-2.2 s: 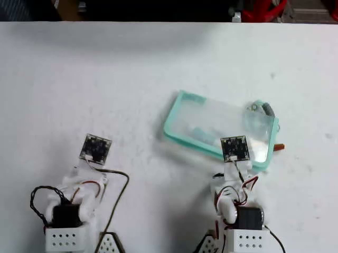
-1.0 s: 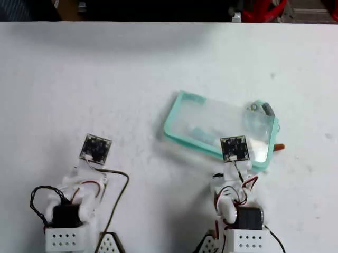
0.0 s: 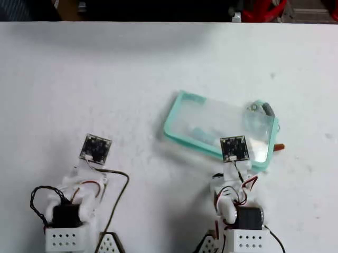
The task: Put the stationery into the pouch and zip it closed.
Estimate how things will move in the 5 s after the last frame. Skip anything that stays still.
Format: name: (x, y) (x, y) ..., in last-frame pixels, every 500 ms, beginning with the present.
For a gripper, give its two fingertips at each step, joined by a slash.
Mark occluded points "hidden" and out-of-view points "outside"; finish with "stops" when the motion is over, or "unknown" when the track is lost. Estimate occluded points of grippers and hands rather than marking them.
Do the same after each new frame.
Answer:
left gripper: (89, 160)/(95, 161) (90, 142)/(97, 144) (91, 125)/(98, 126) (93, 112)/(101, 114) (99, 124)/(107, 125) (101, 130)/(108, 133) (101, 126)/(109, 128) (102, 115)/(110, 117) (103, 117)/(113, 120) (102, 120)/(124, 130) (104, 121)/(114, 124)
right gripper: (224, 169)/(231, 168) (224, 167)/(231, 166) (223, 165)/(230, 163) (223, 163)/(230, 162) (220, 160)/(227, 159) (222, 132)/(230, 131) (209, 116)/(217, 113) (183, 118)/(192, 113) (183, 111)/(192, 107) (206, 108)/(214, 106) (248, 106)/(257, 106)

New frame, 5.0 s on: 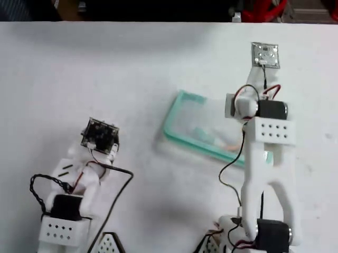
translucent mint zipper pouch: (221, 130) (221, 130) (221, 130) (221, 130) (221, 130) (222, 131) (217, 128) (212, 122) (207, 108) (190, 104) (181, 120)
brown marker: (250, 148) (250, 148) (250, 148) (250, 148) (250, 148) (251, 148) (253, 153) (256, 157) hidden (257, 155) (257, 155)
left gripper: (104, 121)/(114, 124) (104, 120)/(109, 122) (104, 121)/(117, 125) (105, 122)/(121, 126) (105, 122)/(121, 126) (105, 122)/(121, 126) (105, 122)/(121, 126) (104, 122)/(121, 127) (104, 124)/(121, 130) stops
right gripper: (248, 106)/(257, 106) (211, 122)/(218, 115) (217, 143)/(221, 134) (225, 158)/(227, 141) (234, 158)/(237, 131) (235, 152)/(236, 134) (225, 143)/(226, 135) (215, 131)/(218, 127) (206, 117)/(211, 113) (192, 111)/(197, 109) (181, 120)/(187, 118)

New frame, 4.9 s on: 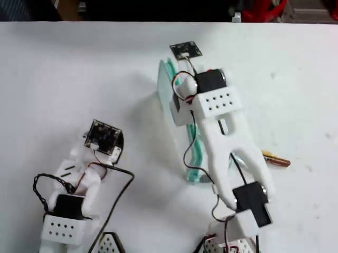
translucent mint zipper pouch: (181, 120) (183, 121) (183, 119) (167, 104) (141, 88) (135, 88) (160, 110) (164, 142) (156, 154) (151, 153) (152, 145)
brown marker: (257, 155) (257, 155) (257, 155) (257, 155) (257, 155) (257, 155) (258, 155) (262, 156) stops
yellow pen: (245, 148) (245, 148) (245, 148) (245, 148) (245, 148) (245, 148) (245, 147) (247, 147) (247, 144) (247, 144) (247, 137)
left gripper: (104, 124)/(121, 130) (104, 124)/(129, 134) (104, 124)/(130, 134) (95, 118)/(122, 129) (82, 116)/(111, 127) (86, 121)/(122, 132) (85, 123)/(122, 137) (109, 132)/(136, 160) (129, 139)/(143, 170) (139, 147)/(144, 161) (142, 147)/(144, 153)
right gripper: (181, 119)/(186, 117) (184, 125)/(190, 123) (185, 126)/(191, 123) (167, 110)/(173, 107) (148, 107)/(153, 102) (154, 112)/(158, 105) (185, 120)/(189, 114) (182, 147)/(183, 141) (177, 155)/(179, 146) (183, 150)/(192, 125) (196, 138)/(214, 116)

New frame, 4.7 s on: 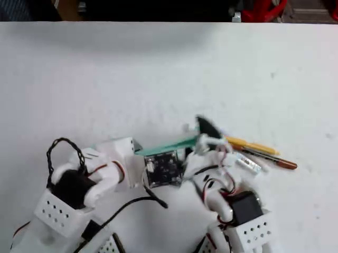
translucent mint zipper pouch: (149, 153) (154, 140) (157, 132) (158, 132) (155, 129) (148, 121) (141, 113) (147, 115) (159, 127) (160, 141) (161, 153)
yellow pen: (247, 144) (248, 133) (249, 126) stops
left gripper: (144, 151)/(145, 158) (140, 144)/(143, 150) (139, 140)/(143, 145) (141, 140)/(145, 144) (138, 140)/(145, 147) (127, 140)/(142, 154) (116, 140)/(139, 160) (121, 145)/(148, 171) (132, 151)/(161, 180) (126, 146)/(157, 172) (120, 142)/(154, 165)
right gripper: (185, 148)/(197, 116) (203, 131)/(225, 116) (191, 120)/(221, 110) (159, 123)/(186, 107) (160, 132)/(177, 116) (160, 132)/(172, 121) (160, 133)/(166, 125) (155, 133)/(159, 127) (148, 134)/(152, 128) (150, 145)/(155, 138) (151, 155)/(157, 147)

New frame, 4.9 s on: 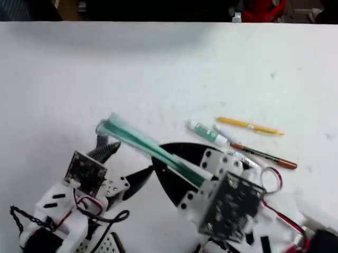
translucent mint zipper pouch: (161, 153) (161, 154) (161, 155) (177, 171) (180, 176) (177, 175) (184, 168) (189, 155) (173, 141) (172, 156) (180, 177)
left gripper: (121, 142)/(155, 166) (116, 143)/(150, 164) (112, 144)/(145, 163) (90, 132)/(121, 143) (99, 132)/(126, 142) (100, 132)/(127, 142) (99, 132)/(129, 143) (96, 133)/(131, 145) (94, 134)/(135, 152) (110, 134)/(154, 159) (113, 137)/(154, 169)
right gripper: (151, 153)/(157, 145) (149, 160)/(154, 153) (146, 168)/(150, 161) (166, 158)/(170, 151) (170, 163)/(174, 156) (162, 162)/(167, 148) (160, 157)/(164, 148) (162, 141)/(166, 133) (161, 128)/(166, 119) (169, 165)/(175, 155) (189, 202)/(189, 187)

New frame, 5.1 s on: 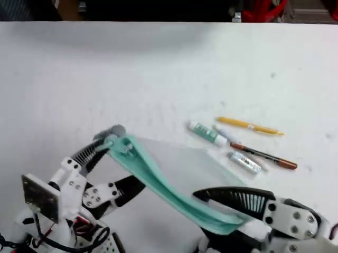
translucent mint zipper pouch: (182, 181) (182, 188) (165, 191) (157, 192) (158, 185) (152, 168) (155, 157) (161, 145) (165, 140) (167, 141) (168, 142)
left gripper: (114, 138)/(154, 171) (116, 153)/(158, 197) (126, 155)/(158, 205) (133, 154)/(154, 206) (130, 149)/(146, 191) (116, 152)/(139, 163) (115, 153)/(137, 161) (126, 148)/(146, 159) (137, 144)/(149, 155) (139, 144)/(145, 152) (139, 145)/(145, 151)
right gripper: (193, 210)/(192, 194) (178, 201)/(181, 190) (155, 206)/(157, 191) (140, 211)/(141, 195) (140, 199)/(140, 183) (143, 164)/(150, 137) (162, 150)/(187, 109) (169, 147)/(203, 101) (153, 155)/(177, 112) (138, 158)/(146, 131) (134, 157)/(136, 145)

